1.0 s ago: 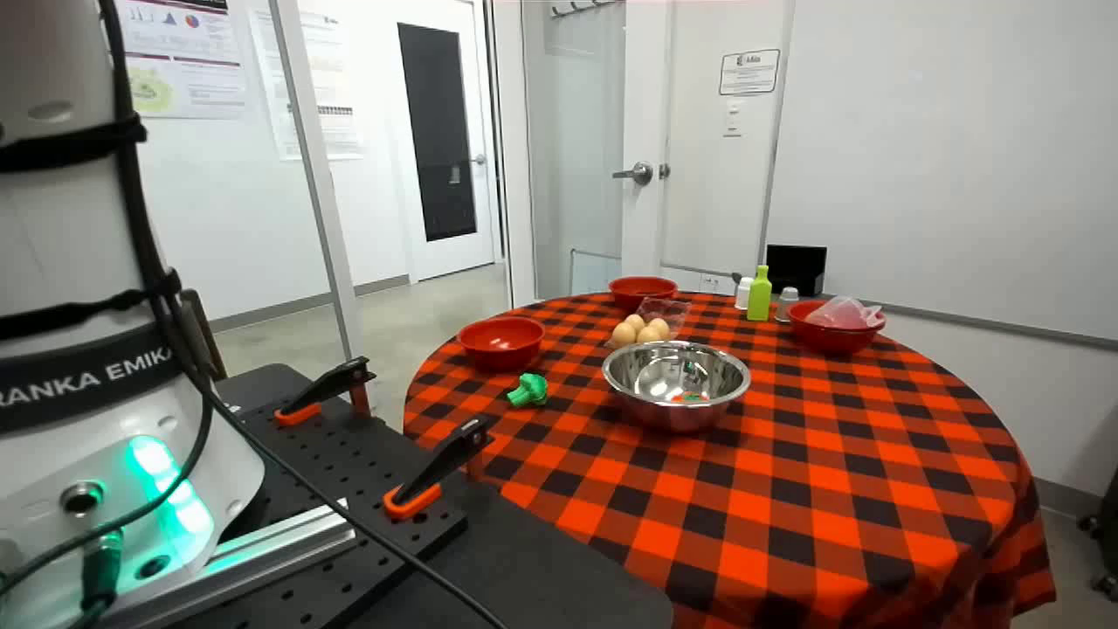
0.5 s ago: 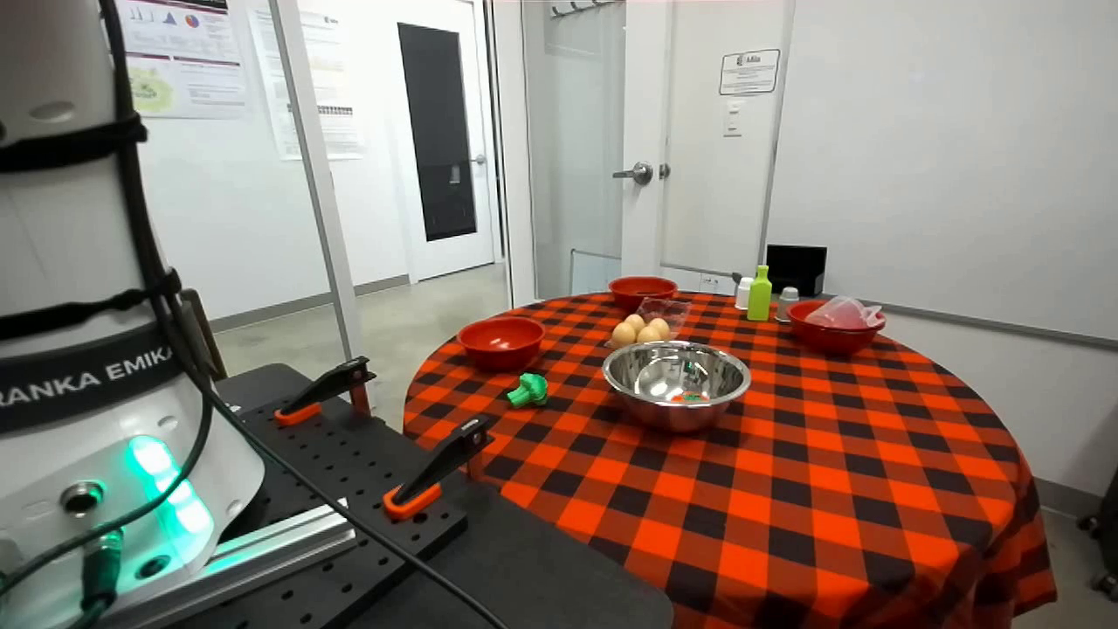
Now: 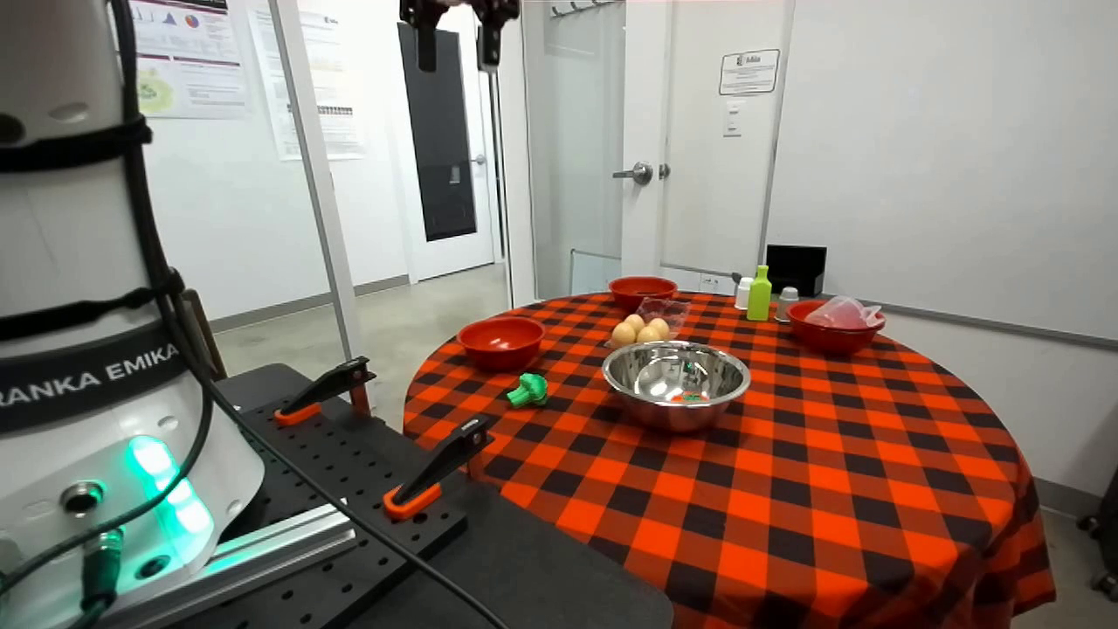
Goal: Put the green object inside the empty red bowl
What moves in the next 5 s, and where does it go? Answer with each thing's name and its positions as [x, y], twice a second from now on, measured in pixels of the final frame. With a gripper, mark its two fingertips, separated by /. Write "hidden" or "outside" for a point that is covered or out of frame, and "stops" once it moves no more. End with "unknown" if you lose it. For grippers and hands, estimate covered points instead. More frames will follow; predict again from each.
green toy broccoli: [528, 390] [528, 390] [528, 390] [528, 390] [528, 390] [528, 390] [528, 390] [528, 390] [526, 390] [529, 376] [535, 353]
gripper: [491, 73]/[434, 74] [500, 187]/[449, 176] [504, 257]/[457, 245] [511, 309]/[468, 295] [543, 351]/[501, 339] [557, 369]/[517, 358] [548, 388]/[510, 375] [543, 393]/[506, 380] [544, 392]/[507, 380] [541, 399]/[519, 392] [547, 388]/[525, 381]

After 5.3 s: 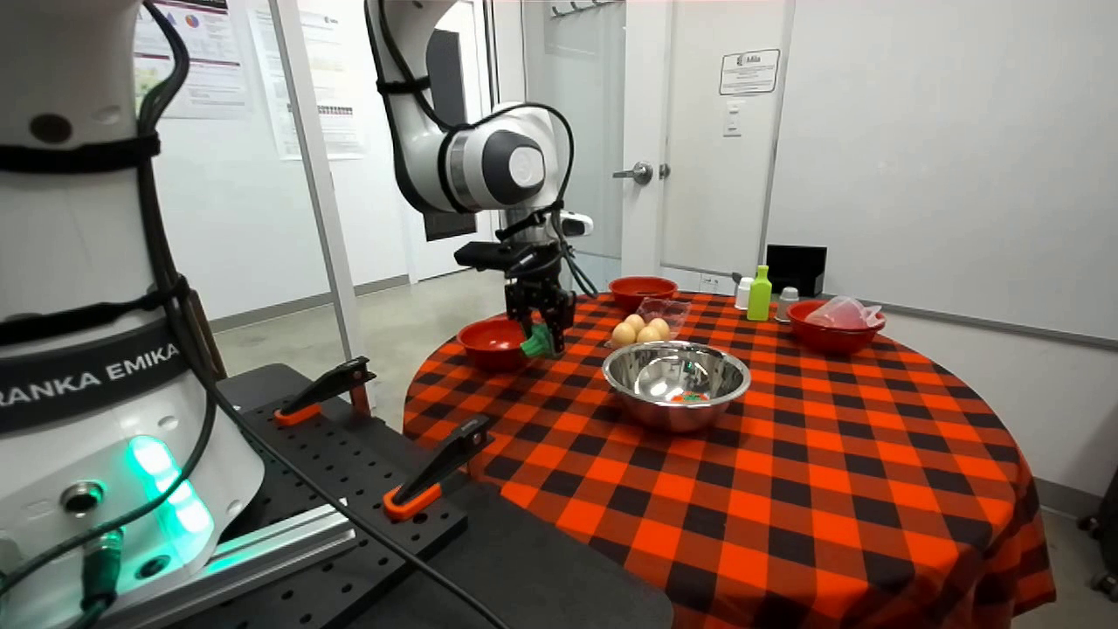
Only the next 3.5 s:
green toy broccoli: [538, 341] [509, 309] [491, 296] [492, 313] [492, 329] [494, 339] [497, 342] [501, 345]
gripper: [556, 353]/[534, 347] [528, 306]/[505, 301] [504, 301]/[481, 296] [508, 315]/[485, 310] [508, 341]/[484, 336] [514, 348]/[484, 342] [522, 343]/[484, 335] [538, 309]/[499, 302]

